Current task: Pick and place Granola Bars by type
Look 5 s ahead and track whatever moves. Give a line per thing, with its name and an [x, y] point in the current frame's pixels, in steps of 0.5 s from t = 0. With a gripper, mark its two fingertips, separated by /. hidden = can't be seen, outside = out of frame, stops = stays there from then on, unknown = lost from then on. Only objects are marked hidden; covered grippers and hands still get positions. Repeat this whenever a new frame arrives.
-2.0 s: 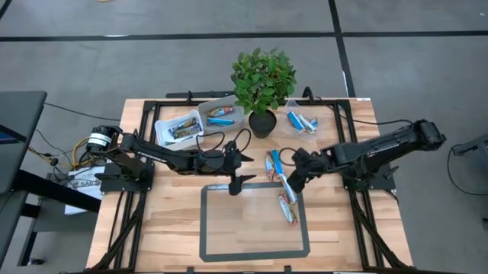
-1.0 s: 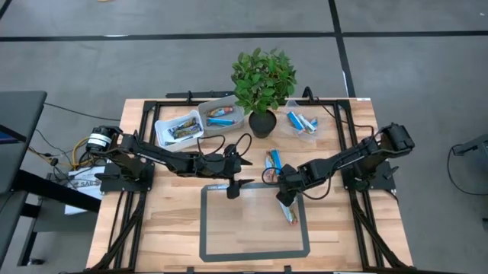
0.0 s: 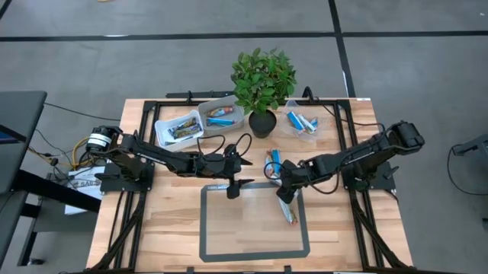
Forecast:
blue and white granola bar: [287, 184] [291, 167] hidden hidden hidden hidden [303, 124] stops
robot's right gripper: [284, 184]/[284, 184] [282, 172]/[282, 172] [300, 130]/[300, 130] [306, 118]/[306, 118] [305, 120]/[308, 118] [297, 124]/[303, 117] [288, 165]/[293, 159] [288, 197]/[293, 191] [288, 208]/[293, 202] [287, 211]/[291, 206] [288, 209]/[288, 209]

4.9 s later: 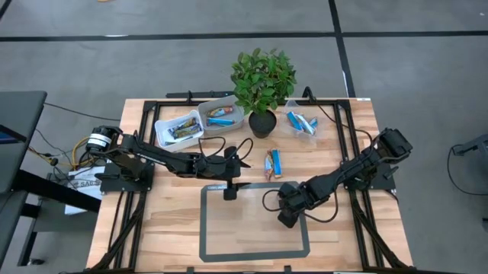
silver and red granola bar: hidden hidden [267, 171] [262, 165] [259, 163] [258, 163] [255, 162] [242, 148] hidden hidden [220, 116]
robot's left gripper: [251, 168]/[251, 183] [251, 166]/[253, 180] [254, 158]/[257, 172] [254, 152]/[259, 164] [255, 149]/[260, 161] [256, 152]/[259, 158] [257, 154]/[257, 156] [243, 142]/[243, 143] [224, 115]/[224, 116] [217, 109]/[218, 110] [213, 107]/[217, 113]
robot's right gripper: [288, 210]/[289, 208] [282, 204]/[282, 203] [271, 175]/[271, 175] [264, 163]/[264, 163] [259, 162]/[259, 162] [259, 163]/[259, 163] [257, 163]/[260, 159] [256, 164]/[262, 154] stops

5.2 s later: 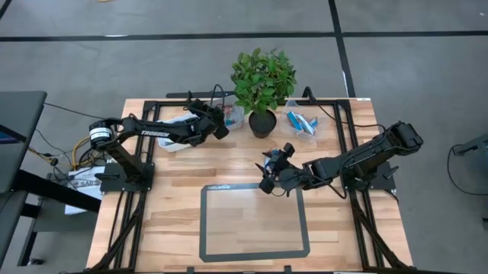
blue granola bar: [276, 162] [276, 162] [276, 162] hidden hidden hidden [277, 155] [300, 129] [308, 116] hidden hidden
robot's left gripper: [212, 107]/[218, 113] [228, 120]/[233, 127] [251, 148]/[253, 157] [255, 171]/[256, 181] [255, 175]/[256, 186] [253, 169]/[255, 180] stops
robot's right gripper: [256, 163]/[262, 154] [259, 169]/[264, 160] [271, 167]/[278, 160] [276, 166]/[282, 160] [277, 168]/[281, 164] [278, 165]/[280, 164] [280, 159]/[281, 158] [300, 136]/[301, 135] [310, 122]/[312, 121] [310, 125]/[311, 124] [307, 125]/[312, 121]

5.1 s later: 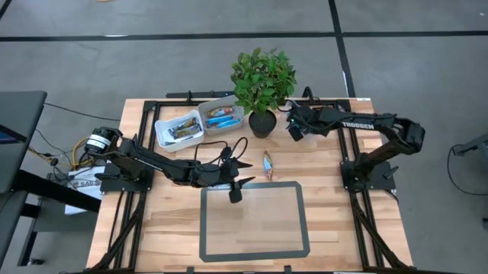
brown and red granola bar: [268, 165] [268, 165] [268, 165] hidden hidden hidden [260, 160] [257, 149] [251, 145] stops
robot's left gripper: [253, 167]/[255, 177] [253, 167]/[255, 177] [253, 167]/[255, 177] [253, 168]/[255, 178] [253, 168]/[255, 178] [253, 168]/[255, 178] [243, 160]/[247, 170] [240, 153]/[245, 162] [242, 148]/[248, 158] [242, 141]/[247, 152] [244, 137]/[248, 147]
robot's right gripper: [306, 124]/[311, 121] [285, 137]/[290, 133] [271, 162]/[276, 157] [268, 172]/[274, 165] [268, 173]/[272, 167] [268, 172]/[269, 171] [269, 166]/[270, 165] [264, 156]/[265, 155] [257, 153]/[258, 151] stops

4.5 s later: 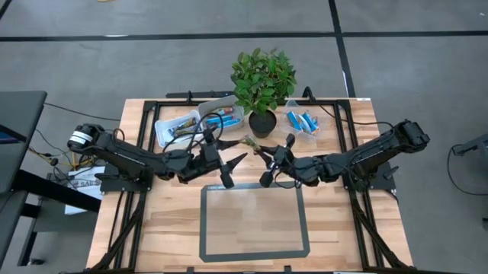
brown and red granola bar: [252, 145] [250, 145] [249, 148] [238, 143] hidden hidden hidden [216, 113] stops
robot's left gripper: [242, 141]/[247, 152] [244, 137]/[248, 147] [246, 141]/[248, 146] [242, 139]/[243, 141] [228, 120]/[229, 122] [216, 104]/[217, 105] [213, 106]/[214, 107] [214, 106]/[218, 111] [217, 109]/[222, 115] [234, 128]/[235, 136] [226, 161]/[224, 170]
robot's right gripper: [255, 148]/[257, 147] [254, 151]/[255, 149] [253, 152]/[254, 150] [254, 156]/[257, 149] [256, 157]/[263, 145] [259, 157]/[265, 147] [259, 158]/[266, 147] [259, 158]/[265, 148] [258, 159]/[264, 148] [263, 186]/[263, 173] [292, 200]/[287, 189]

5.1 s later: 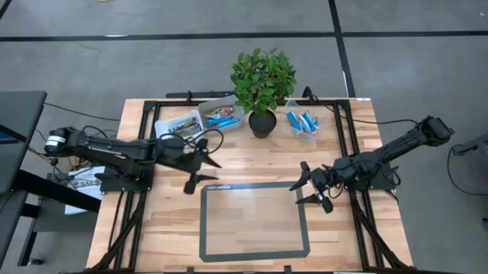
robot's left gripper: [223, 167]/[220, 176] [215, 174]/[213, 184] [215, 176]/[212, 186] [214, 179]/[211, 188] [207, 177]/[203, 186] [196, 178]/[193, 187] [194, 180]/[191, 189] [188, 177]/[184, 186] stops
robot's right gripper: [295, 203]/[289, 191] [301, 201]/[294, 190] [307, 202]/[300, 191] [305, 193]/[300, 183] stops

